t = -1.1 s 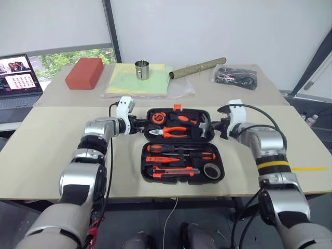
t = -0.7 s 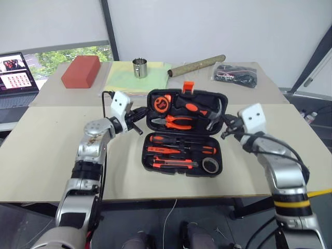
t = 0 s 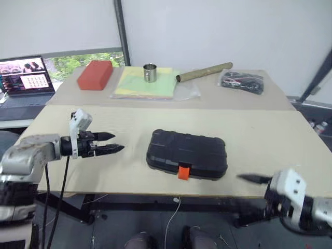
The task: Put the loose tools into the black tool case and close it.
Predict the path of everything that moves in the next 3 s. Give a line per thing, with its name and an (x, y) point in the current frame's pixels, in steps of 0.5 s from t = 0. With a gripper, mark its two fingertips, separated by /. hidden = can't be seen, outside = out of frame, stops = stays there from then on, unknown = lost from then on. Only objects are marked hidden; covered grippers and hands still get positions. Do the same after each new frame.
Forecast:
black tool case: (190, 155) (190, 155) (201, 154) stops
left gripper: (115, 136)/(125, 147) (160, 125)/(159, 127) (164, 143)/(163, 146) (176, 137)/(175, 139) (185, 152)/(183, 154) (189, 151)/(187, 153) (193, 149)/(191, 151)
right gripper: (237, 176)/(228, 206) (210, 185)/(210, 187) (219, 170)/(220, 173) (222, 172)/(222, 174) (220, 169)/(220, 172) (222, 171)/(222, 173) (223, 172)/(223, 174)

